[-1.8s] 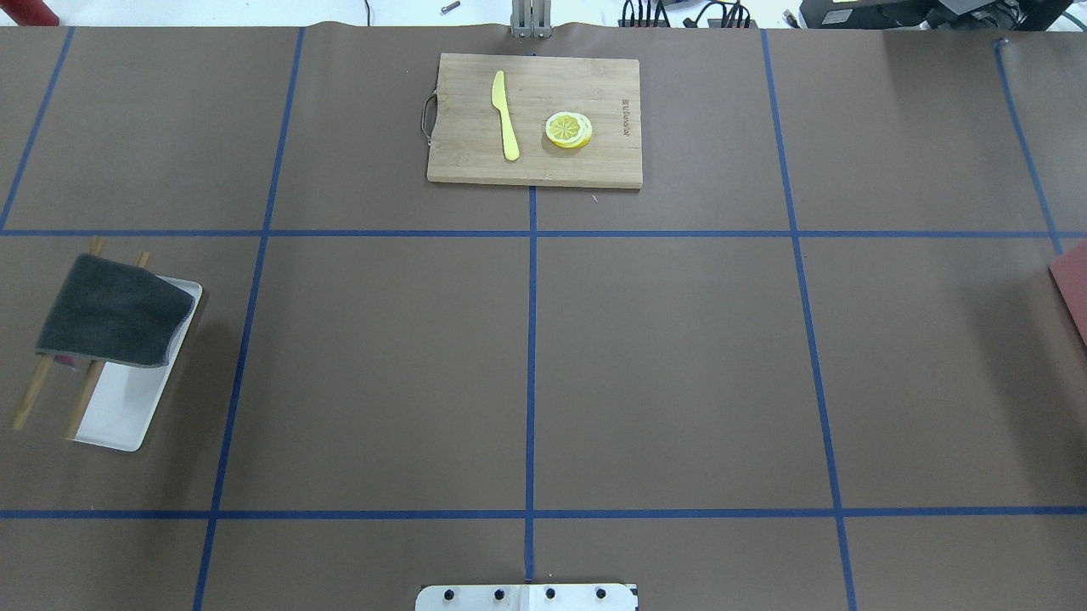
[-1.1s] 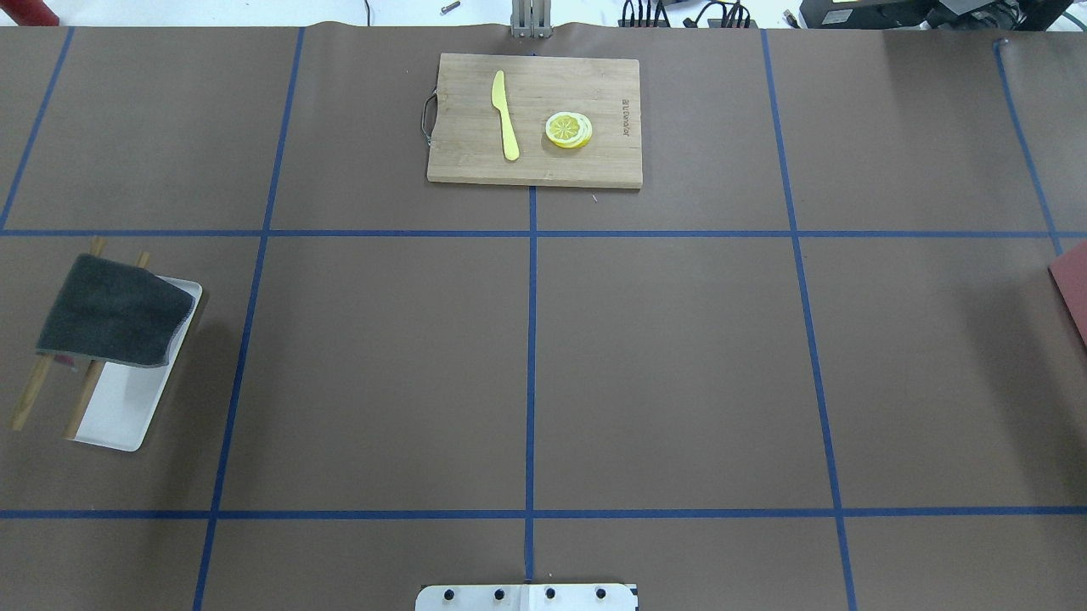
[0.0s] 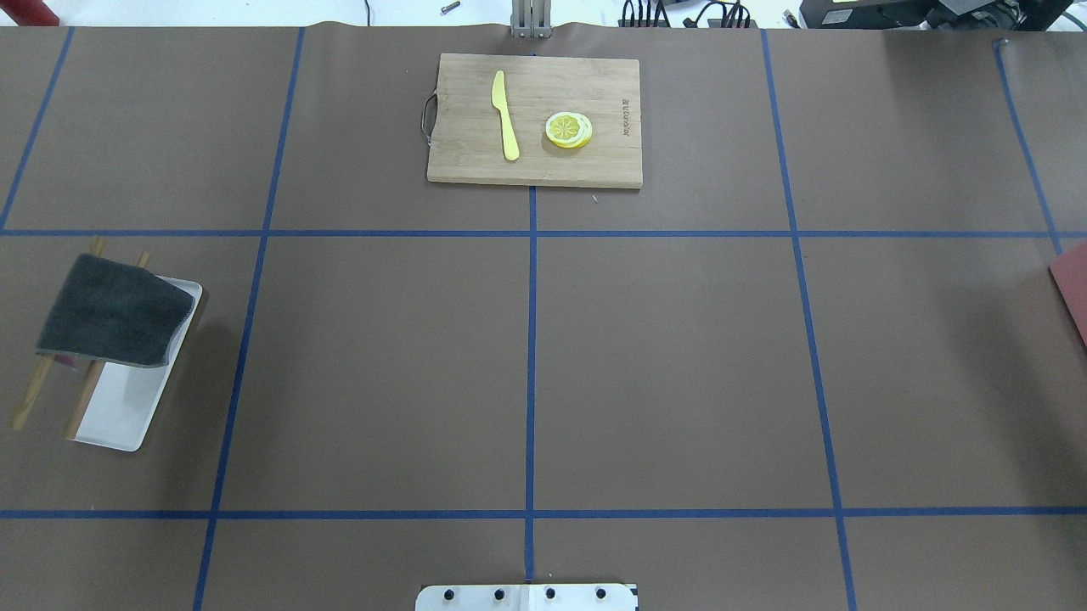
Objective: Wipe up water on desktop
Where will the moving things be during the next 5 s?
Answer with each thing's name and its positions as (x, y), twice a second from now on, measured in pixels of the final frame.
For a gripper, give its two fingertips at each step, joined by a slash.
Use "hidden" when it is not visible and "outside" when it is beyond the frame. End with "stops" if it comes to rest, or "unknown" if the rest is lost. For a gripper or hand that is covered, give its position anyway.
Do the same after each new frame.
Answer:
gray and pink cloth: (114, 314) (114, 314) (114, 314) (114, 314) (114, 314) (108, 312) (112, 308) (116, 303) (122, 290) (148, 251) (223, 206)
robot's left gripper: outside outside outside outside (16, 255)/(58, 264) (56, 265)/(84, 272) (74, 265)/(87, 268) (81, 264)/(83, 264) (87, 255)/(88, 255) (118, 217)/(120, 217) (191, 161)/(193, 161)
robot's right gripper: outside outside outside outside outside outside outside outside outside (1077, 193)/outside (939, 192)/(987, 152)

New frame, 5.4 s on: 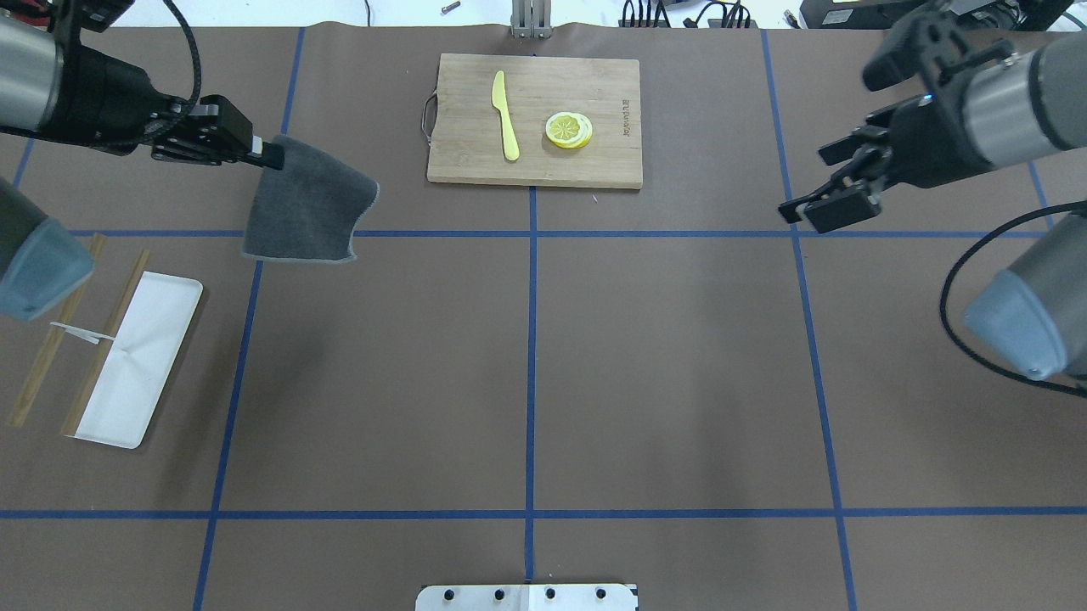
gray and pink cloth: (309, 202) (390, 244) (452, 285) (479, 319) (493, 342) (493, 340) (494, 338) (569, 307) (614, 279) (647, 240) (730, 190)
robot's left gripper: (278, 160)/(279, 159) (372, 198)/(373, 198) (440, 237)/(442, 237) (466, 272)/(468, 272) (484, 299)/(486, 299) (486, 301)/(488, 301) (486, 300)/(488, 300) (476, 282)/(496, 282) (433, 231)/(482, 223) (351, 168)/(402, 164) (219, 102)/(277, 118)
robot's right gripper: (781, 215)/(816, 162) (641, 287)/(665, 219) (563, 349)/(584, 274) (552, 356)/(571, 288) (553, 348)/(570, 291) (561, 322)/(566, 308) (567, 314)/(568, 312) (585, 289)/(586, 287) (629, 241)/(629, 239) (688, 169)/(689, 167) (778, 129)/(780, 128)

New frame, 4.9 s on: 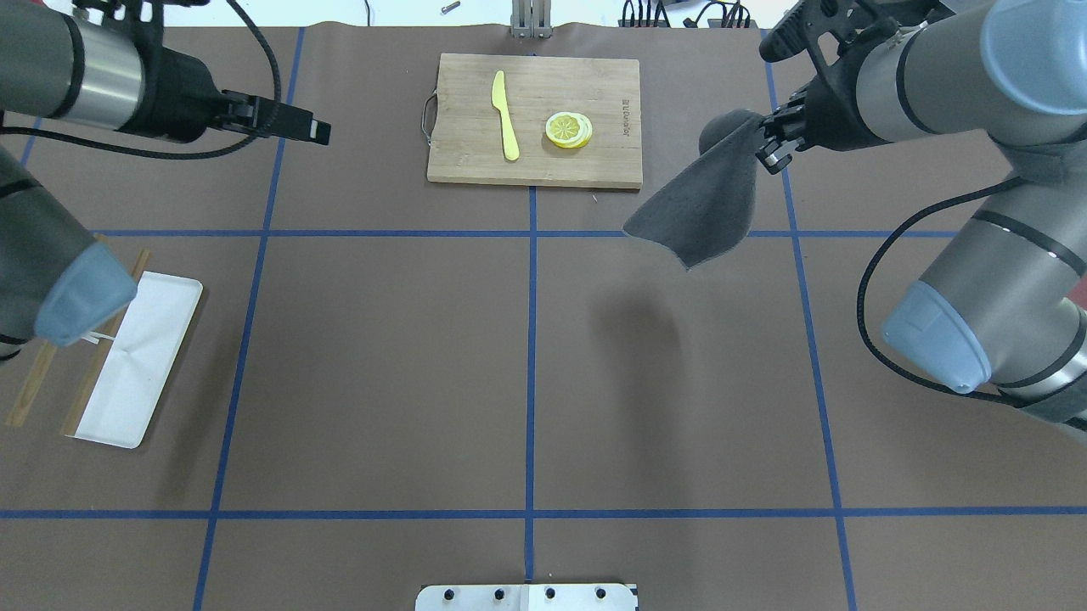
gray and pink cloth: (703, 197) (805, 178) (866, 200) (962, 270) (1001, 302) (1002, 321) (906, 316) (794, 350) (810, 361) (906, 371) (969, 371)
robot's left gripper: (267, 123)/(324, 134) (40, 86)/(102, 117) outside outside outside outside outside stops
robot's right gripper: (755, 134)/(757, 132) (842, 126)/(843, 125) (930, 148)/(932, 147) (1036, 221)/(1038, 220) (1084, 262)/(1085, 261) outside (891, 272)/(893, 271) (751, 350)/(753, 350) (864, 392)/(866, 392) (1015, 388)/(1017, 387) outside

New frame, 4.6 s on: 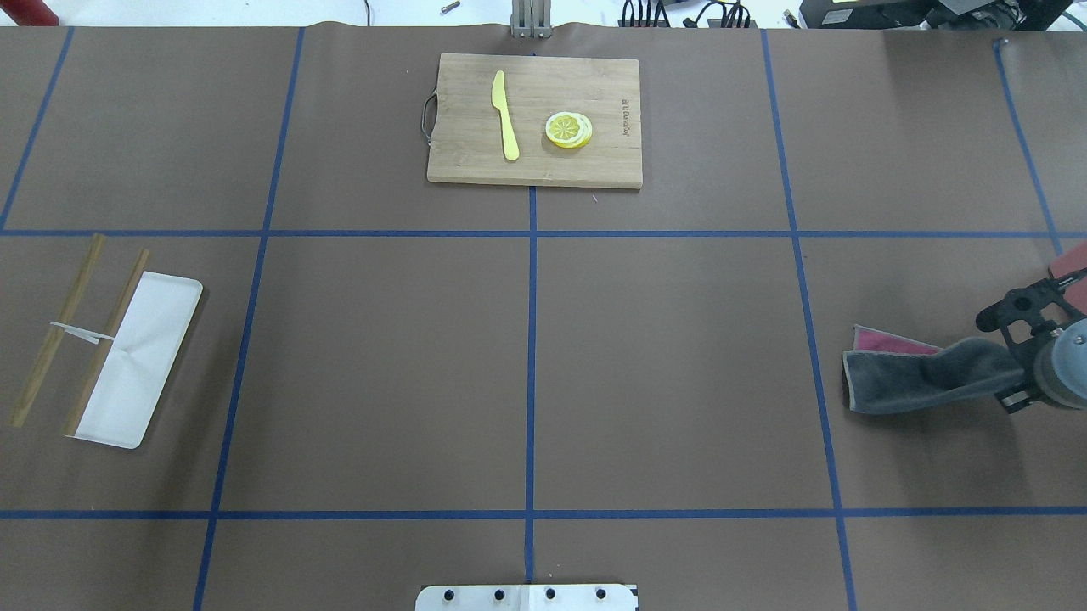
gray and pink cloth: (929, 373) (979, 370) (957, 374) (830, 394) (762, 407) (838, 403) (914, 399) (969, 393) (970, 387) (859, 392) (784, 405)
robot's right gripper: (1038, 384)/(1040, 383) outside (990, 337)/(991, 337) (762, 359)/(764, 359) (736, 387)/(738, 386) (879, 400)/(881, 399) (1030, 391)/(1032, 390) outside (1020, 340)/(1023, 339) (840, 354)/(842, 354) (704, 405)/(705, 404)

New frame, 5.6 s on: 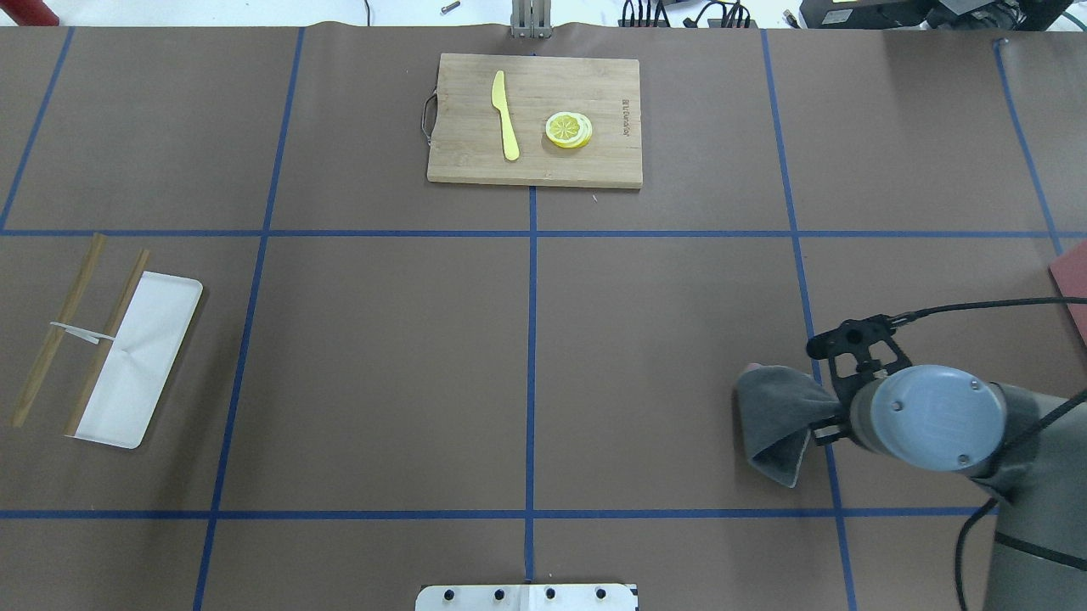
gray and pink cloth: (783, 419) (903, 410) (978, 348) (1044, 292) (1079, 289) hidden hidden hidden hidden hidden hidden
robot's right gripper: (844, 417)/(846, 417) (1022, 406)/(1024, 405) outside outside outside outside outside outside outside outside outside

